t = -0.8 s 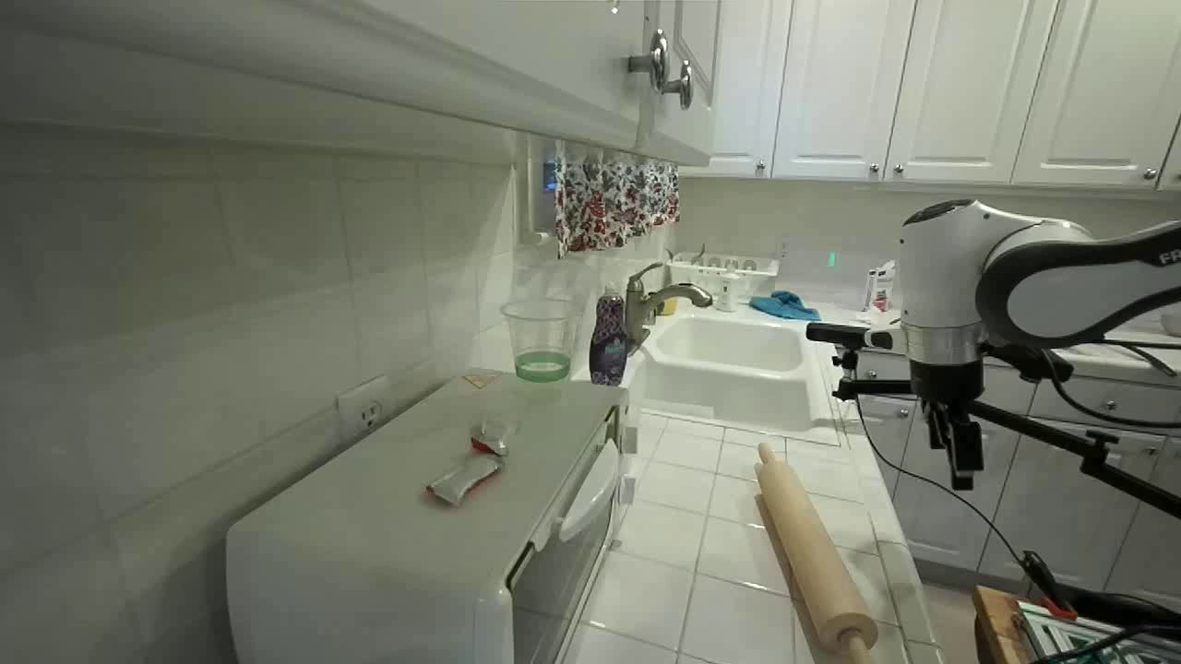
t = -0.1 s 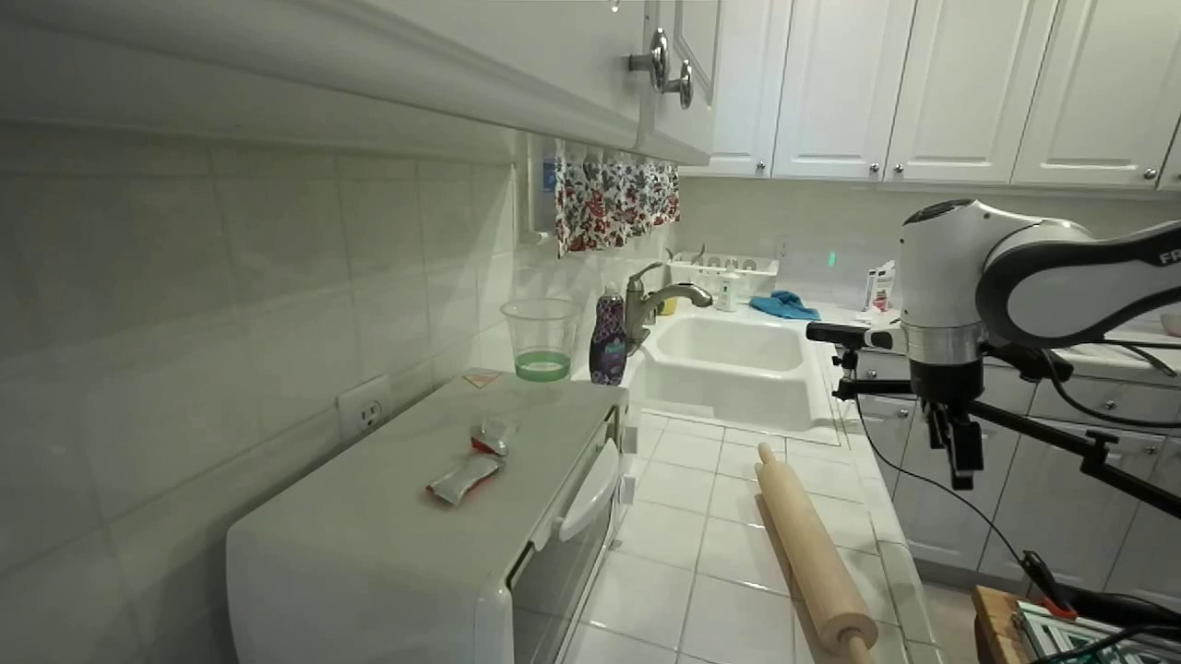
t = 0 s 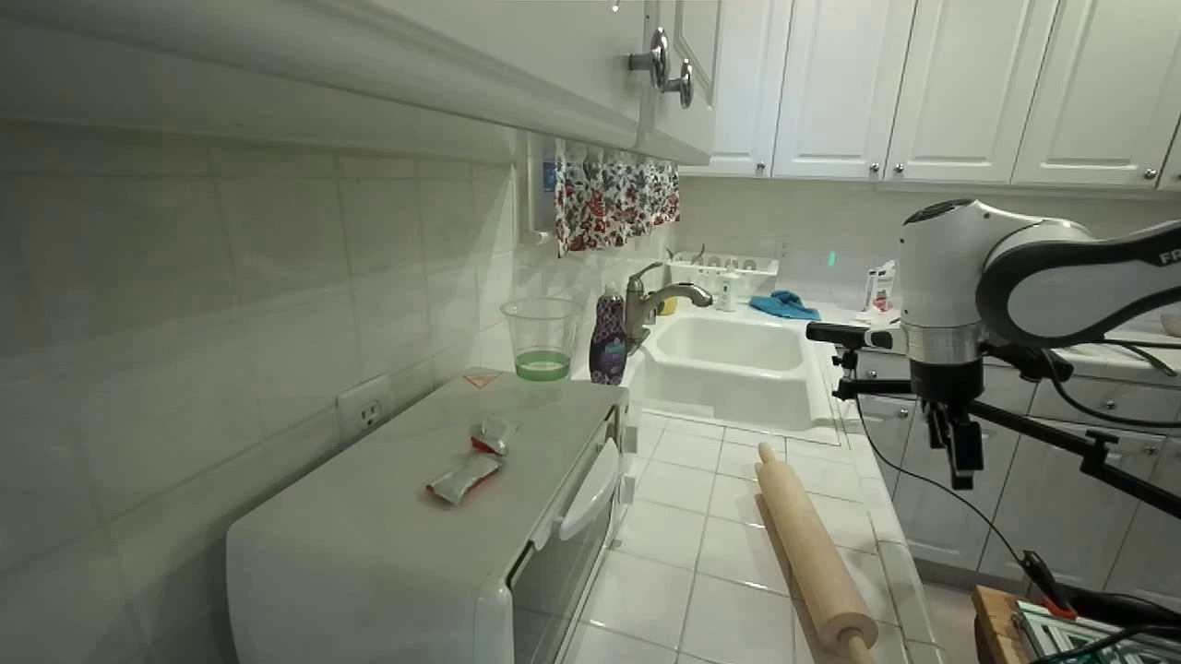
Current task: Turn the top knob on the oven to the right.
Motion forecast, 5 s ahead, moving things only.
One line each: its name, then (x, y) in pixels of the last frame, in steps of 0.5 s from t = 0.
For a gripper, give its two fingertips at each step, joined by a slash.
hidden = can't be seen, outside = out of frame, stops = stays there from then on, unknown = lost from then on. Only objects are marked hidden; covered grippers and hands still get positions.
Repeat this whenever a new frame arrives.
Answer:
gripper: (938, 447)/(960, 486) (910, 450)/(931, 488) (818, 421)/(826, 458) (745, 407)/(741, 439) (745, 407)/(741, 438) (703, 395)/(693, 426) (674, 411)/(661, 434) (657, 426)/(647, 443) (651, 431)/(643, 447) (644, 426)/(637, 443) (636, 432)/(631, 445)

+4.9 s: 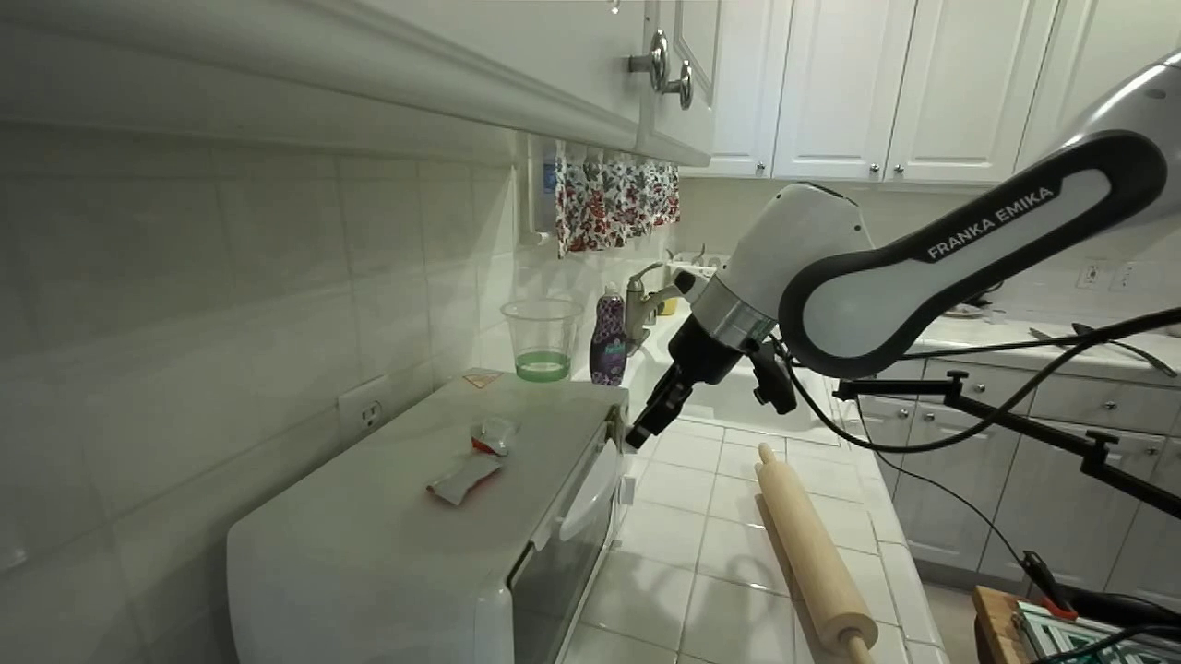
gripper: (637, 432)/(632, 444) (634, 434)/(630, 443) (633, 436)/(631, 441) (636, 438)/(634, 441) (639, 440)/(636, 443) (642, 442)/(639, 444) (647, 445)/(644, 446) (647, 448)/(644, 448) (647, 451)/(644, 450) (663, 430)/(659, 435) (706, 381)/(708, 405)

